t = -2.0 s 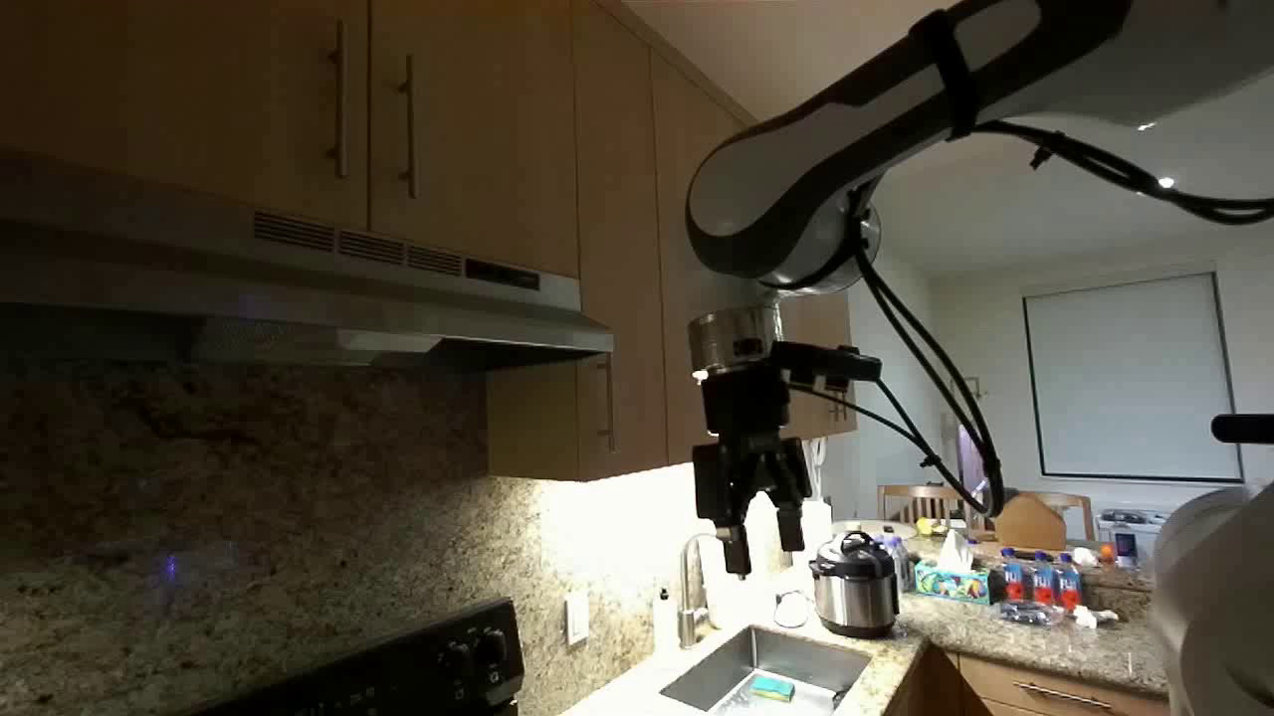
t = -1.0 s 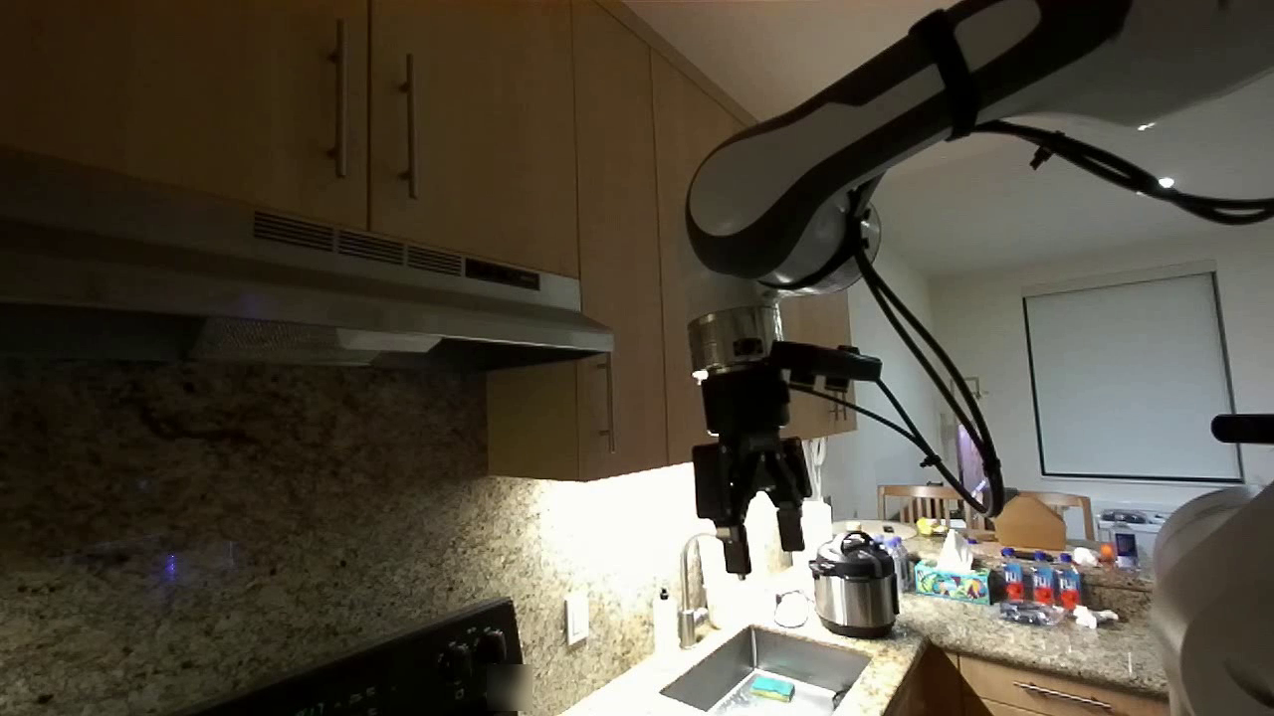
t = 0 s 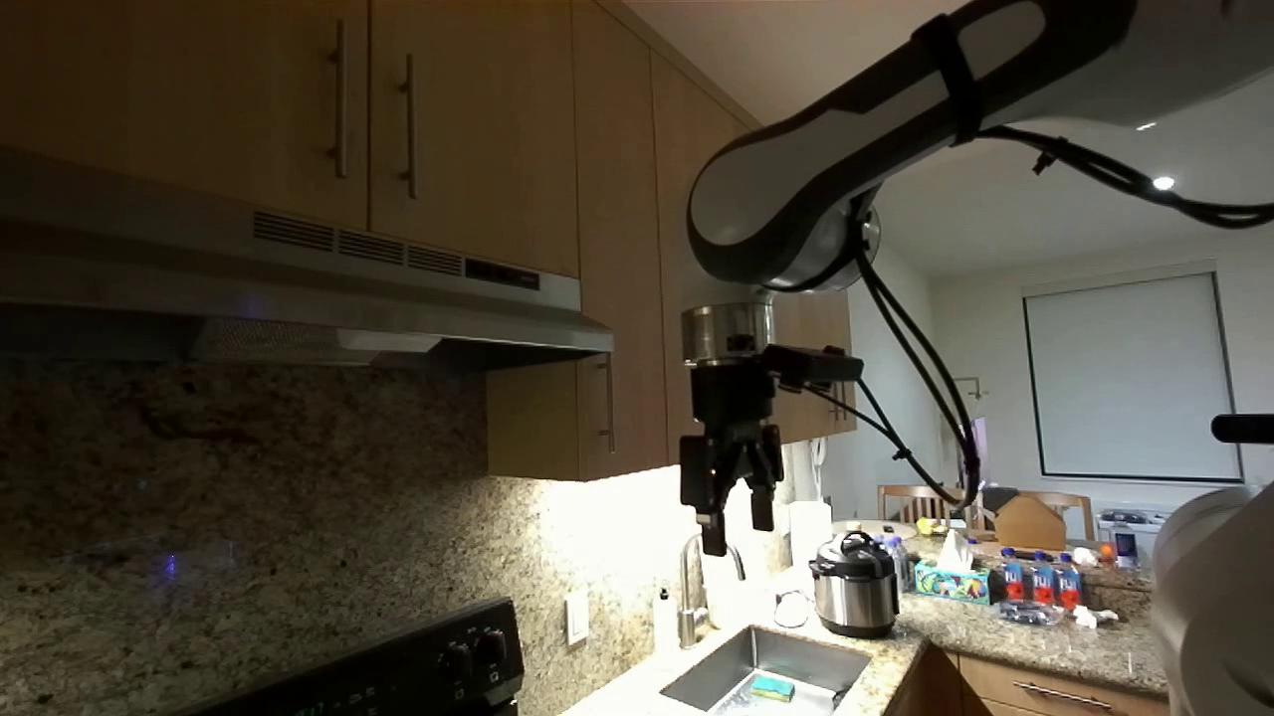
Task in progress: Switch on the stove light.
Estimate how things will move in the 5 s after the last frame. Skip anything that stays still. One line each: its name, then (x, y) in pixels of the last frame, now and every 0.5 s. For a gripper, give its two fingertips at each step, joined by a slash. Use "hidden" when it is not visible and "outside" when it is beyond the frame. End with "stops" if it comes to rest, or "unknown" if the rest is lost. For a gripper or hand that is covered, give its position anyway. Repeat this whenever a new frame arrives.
gripper: (762, 530)/(716, 553) (731, 506)/(695, 536) (687, 483)/(656, 519) (668, 460)/(641, 501) (660, 450)/(634, 492) (639, 423)/(611, 463) (630, 393)/(597, 431) (629, 392)/(595, 430) (609, 371)/(569, 405) (605, 320)/(547, 343) (649, 254)/(589, 268)

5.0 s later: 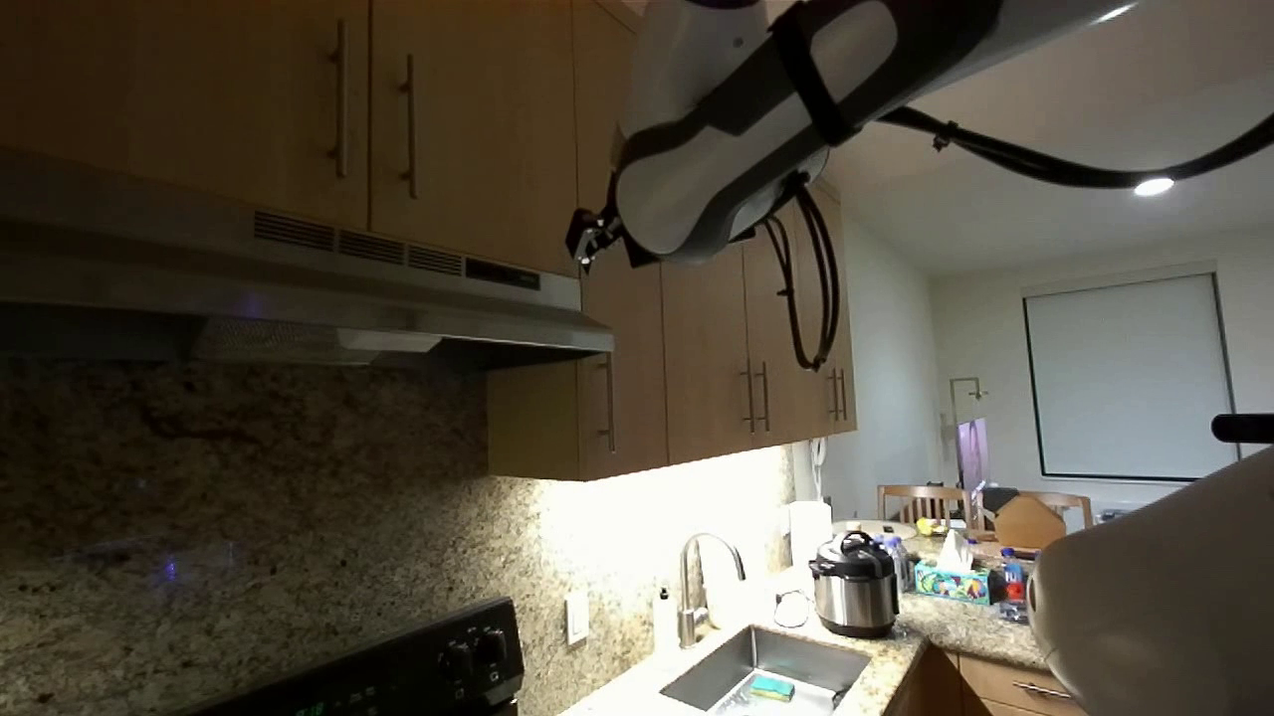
gripper: (649, 254)/(589, 268) (647, 252)/(587, 265) (647, 252)/(586, 265) (632, 226)/(573, 239) (591, 227)/(540, 237) (513, 233)/(464, 235) (518, 222)/(469, 215) (514, 227)/(466, 221) (533, 251)/(486, 249) (502, 245)/(453, 235) (519, 259)/(473, 249)

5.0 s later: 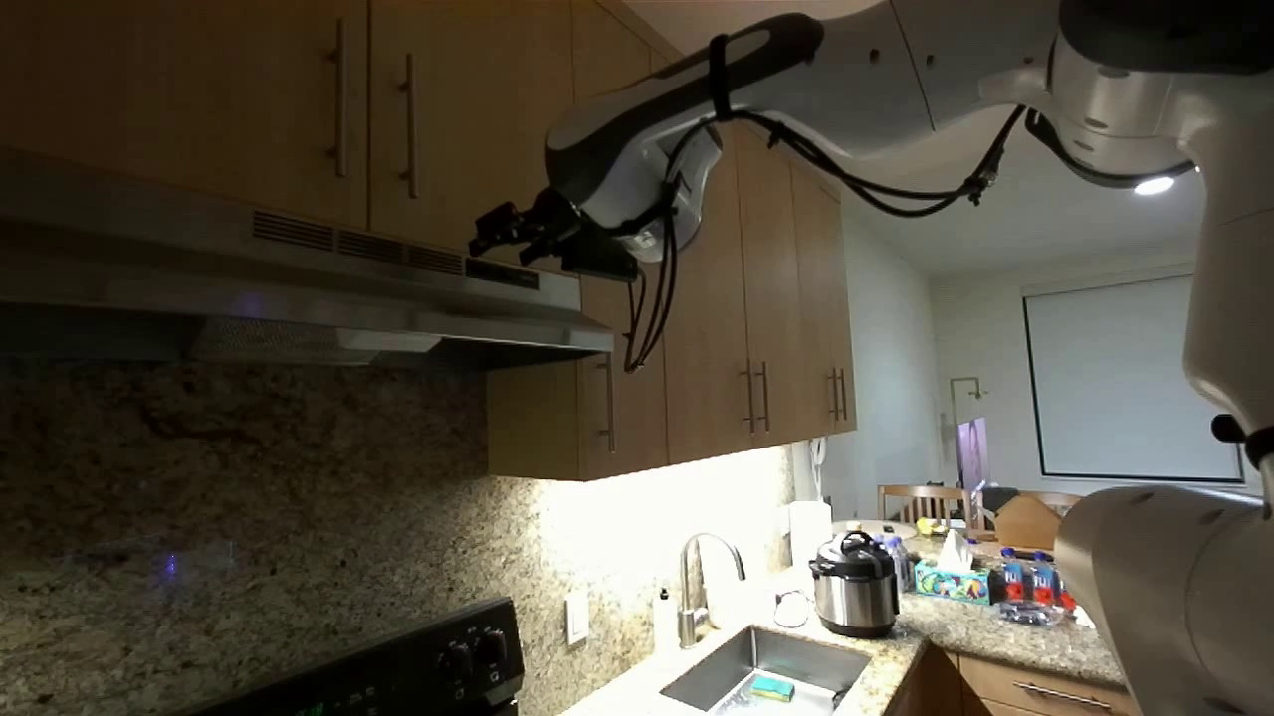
gripper: (519, 259)/(473, 249) (517, 267)/(473, 258) (511, 270)/(468, 261) (513, 273)/(471, 264) (512, 271)/(471, 260) (510, 281)/(472, 272) (505, 286)/(470, 280) (498, 290)/(465, 285) (484, 288)/(452, 283) (484, 286)/(452, 281) (481, 239)/(441, 231)

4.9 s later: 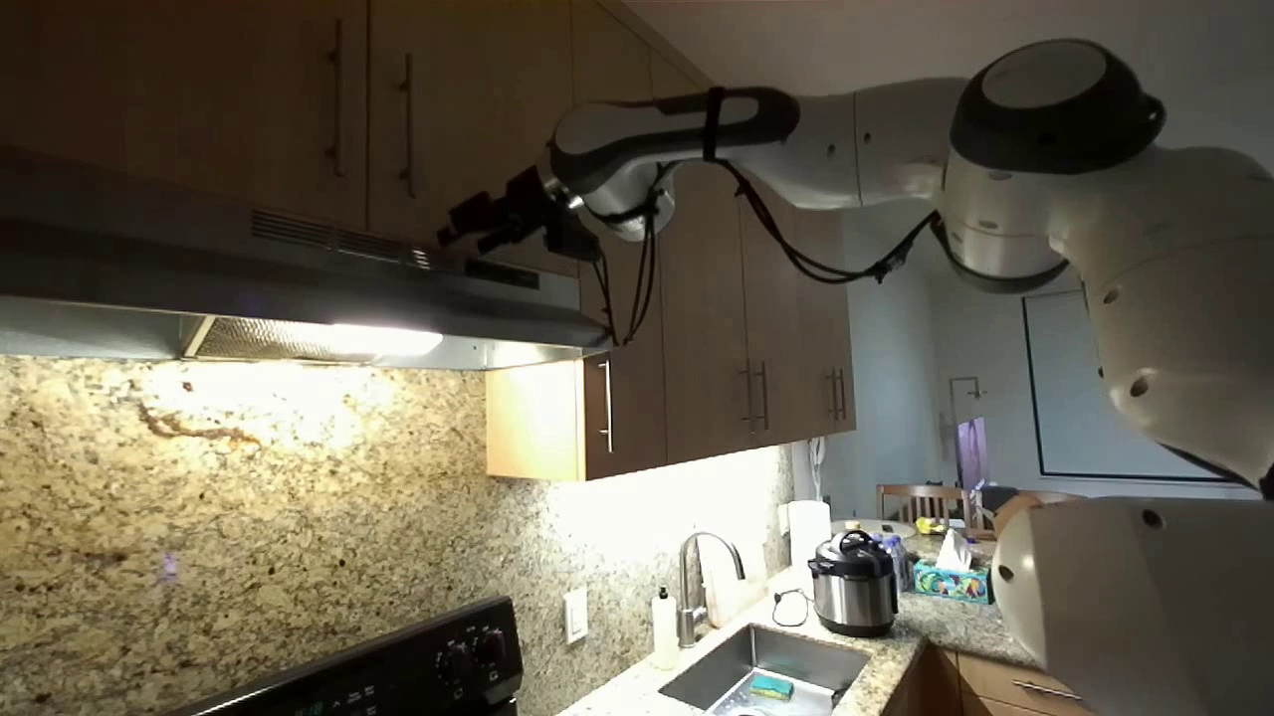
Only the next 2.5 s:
gripper: (478, 248)/(441, 240) (514, 244)/(469, 243) (600, 242)/(552, 248) (620, 324)/(568, 322) (627, 415)/(576, 409) (638, 468)/(591, 469)

